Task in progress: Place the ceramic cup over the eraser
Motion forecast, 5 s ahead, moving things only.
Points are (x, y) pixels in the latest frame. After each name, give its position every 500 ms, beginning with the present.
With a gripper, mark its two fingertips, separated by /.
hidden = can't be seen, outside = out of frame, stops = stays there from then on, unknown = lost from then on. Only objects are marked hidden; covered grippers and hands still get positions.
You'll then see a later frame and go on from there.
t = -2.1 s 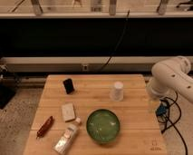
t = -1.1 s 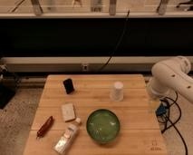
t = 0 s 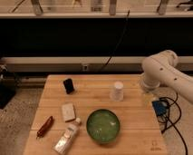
robot's right gripper: (143, 105)/(137, 85) (138, 103)/(131, 84) (135, 102)/(127, 84) (132, 101)/(124, 84) (131, 100)/(123, 84) (129, 98)/(121, 83) (128, 97)/(120, 82) (128, 98)/(119, 83) stops

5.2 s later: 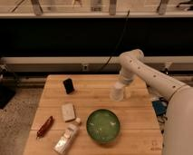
white cup: (117, 91) (117, 91) (117, 91) (117, 91) (117, 91) (117, 91) (116, 90) (114, 89) (113, 87) (111, 86) (110, 84)
robot's right gripper: (127, 98)/(118, 84) (127, 98)/(118, 84) (127, 98)/(118, 84) (126, 98)/(117, 84) (125, 98)/(115, 83) (123, 98)/(113, 83) (120, 96)/(113, 86) (117, 92)/(116, 90) stops

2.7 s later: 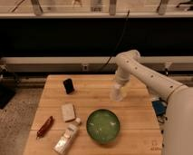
white cup: (117, 91) (115, 90) (114, 88) (112, 87) (111, 85) (109, 84) (107, 82) (106, 81) (104, 79) (103, 78) (101, 76)
robot's right gripper: (123, 98)/(113, 84) (119, 94)/(114, 88) (117, 91)/(116, 90) (118, 93)/(115, 90) (118, 92)/(116, 90) (119, 93)/(116, 90) (118, 91)/(116, 88) (115, 86)/(114, 85) (111, 81)/(110, 80) (105, 77)/(104, 76) (100, 75)/(99, 74)

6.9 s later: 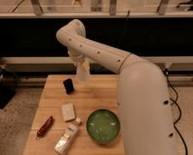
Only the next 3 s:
white cup: (82, 71) (78, 73) (78, 73) (76, 71) (70, 72) (66, 73) (65, 73)
robot's right gripper: (82, 70)/(81, 69) (78, 71)/(76, 70) (77, 71)/(76, 71) (75, 69)/(74, 69) (70, 70)/(69, 69) (66, 70)/(64, 70) (64, 71)/(63, 71)

